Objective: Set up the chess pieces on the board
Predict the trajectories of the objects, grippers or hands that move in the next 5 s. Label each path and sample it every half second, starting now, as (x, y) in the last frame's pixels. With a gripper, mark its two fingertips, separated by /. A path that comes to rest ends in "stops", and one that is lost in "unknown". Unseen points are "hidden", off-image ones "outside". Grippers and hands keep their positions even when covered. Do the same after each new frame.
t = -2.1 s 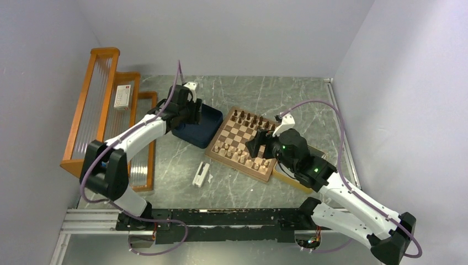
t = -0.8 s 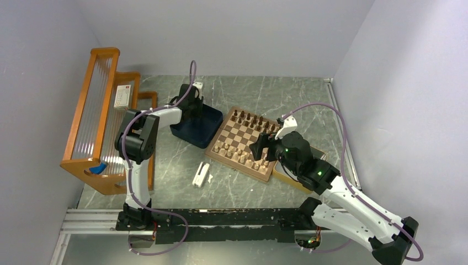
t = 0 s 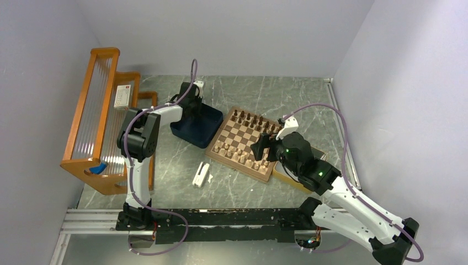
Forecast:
light wooden chess pawn: hidden (200, 109) (204, 113) (208, 117) (211, 120) (212, 122) (213, 123) (214, 123) (208, 120) (194, 117) (191, 117)
robot's left gripper: (199, 111)/(200, 111) (199, 110)/(200, 111) (201, 111)/(202, 111) (206, 119)/(207, 120) (209, 119)/(209, 119) (210, 124)/(210, 124) (211, 125)/(211, 125) (211, 125)/(211, 125) (210, 124)/(210, 124) (192, 120)/(193, 120) (188, 120)/(189, 121)
robot's right gripper: (252, 145)/(271, 142) (246, 145)/(264, 141) (234, 148)/(249, 141) (215, 131)/(222, 128) (211, 129)/(219, 121) (211, 130)/(218, 120) (209, 129)/(215, 122) (211, 126)/(213, 123) (216, 131)/(218, 129) (236, 130)/(238, 129) (257, 132)/(259, 130)

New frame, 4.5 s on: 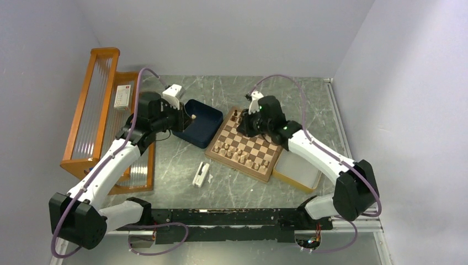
light wooden chess pawn: (193, 117) (191, 117) (188, 116) (186, 116) (183, 115) (182, 115) (182, 115) (183, 116) stops
robot's left gripper: (192, 120)/(193, 120) (188, 120)/(189, 121) (186, 119)/(187, 119) (185, 119)/(186, 119) (181, 118)/(182, 118) (181, 118)/(183, 119) (181, 118)/(183, 119) (183, 119)/(184, 119) stops
robot's right gripper: (238, 129)/(239, 128) (259, 132)/(260, 131) (265, 145)/(266, 143) (264, 148)/(265, 146) (265, 152)/(266, 150) (264, 155)/(265, 152) (262, 154)/(264, 150) (257, 143)/(259, 139) (261, 146)/(266, 143) (258, 146)/(263, 145) (259, 151)/(263, 151)

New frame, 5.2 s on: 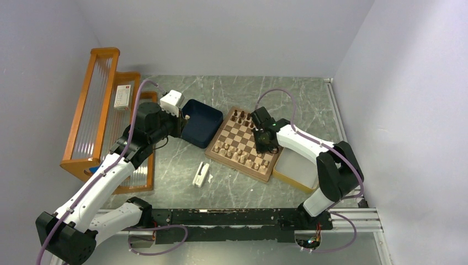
light wooden chess pawn: (186, 117) (186, 117) (186, 117) (186, 117) (186, 117) (186, 117) (188, 118) (202, 123) hidden hidden hidden
robot's left gripper: (186, 120)/(187, 121) (186, 120)/(187, 121) (186, 120)/(187, 121) (186, 120)/(187, 121) (186, 120)/(187, 121) (186, 120)/(187, 121) (187, 121)/(188, 121) (203, 123)/(204, 124) (211, 136)/(212, 136) (214, 139)/(214, 139) (215, 137)/(215, 138)
robot's right gripper: (259, 152)/(262, 152) (256, 154)/(259, 154) (253, 156)/(255, 155) (252, 155)/(254, 155) (251, 155)/(254, 155) (250, 153)/(255, 153) (250, 147)/(256, 146) (232, 126)/(237, 121) (217, 139)/(218, 127) (214, 140)/(213, 133) (215, 138)/(215, 134)

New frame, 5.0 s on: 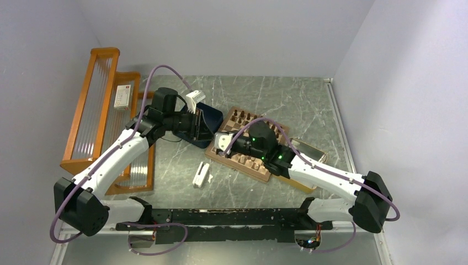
robot's left gripper: (215, 137)/(216, 137) (213, 131)/(215, 132) (211, 128)/(215, 130) (209, 126)/(213, 128) (212, 128)/(212, 129) (213, 130)/(214, 131) (211, 120)/(211, 121) (219, 124)/(220, 125) (250, 137)/(251, 138) (266, 150)/(267, 151) (263, 154)/(264, 155)
robot's right gripper: (215, 137)/(215, 133) (211, 135)/(212, 132) (208, 133)/(210, 129) (210, 132)/(212, 128) (211, 130)/(213, 127) (213, 138)/(218, 131) (235, 133)/(246, 128) (274, 113)/(285, 118) (299, 120)/(309, 130) (301, 131)/(310, 141) (307, 132)/(316, 142)

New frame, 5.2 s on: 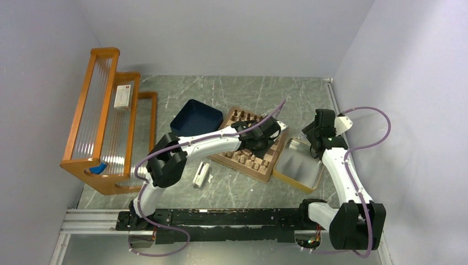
robot's left gripper: (263, 155)/(264, 155) (262, 156)/(263, 157) (260, 158)/(261, 159) (260, 159)/(261, 160) (259, 161)/(262, 163) (261, 157)/(265, 160) (252, 134)/(259, 137) (200, 105)/(210, 106) (183, 113)/(201, 117) (185, 124)/(201, 130) (186, 125)/(202, 130)
robot's right gripper: (309, 131)/(318, 141) (309, 132)/(318, 142) (308, 133)/(317, 144) (307, 134)/(316, 145) (306, 134)/(315, 145) (305, 134)/(314, 144) (293, 130)/(303, 139) (274, 126)/(285, 132) (256, 124)/(273, 125) (267, 123)/(286, 129) (268, 123)/(286, 127)

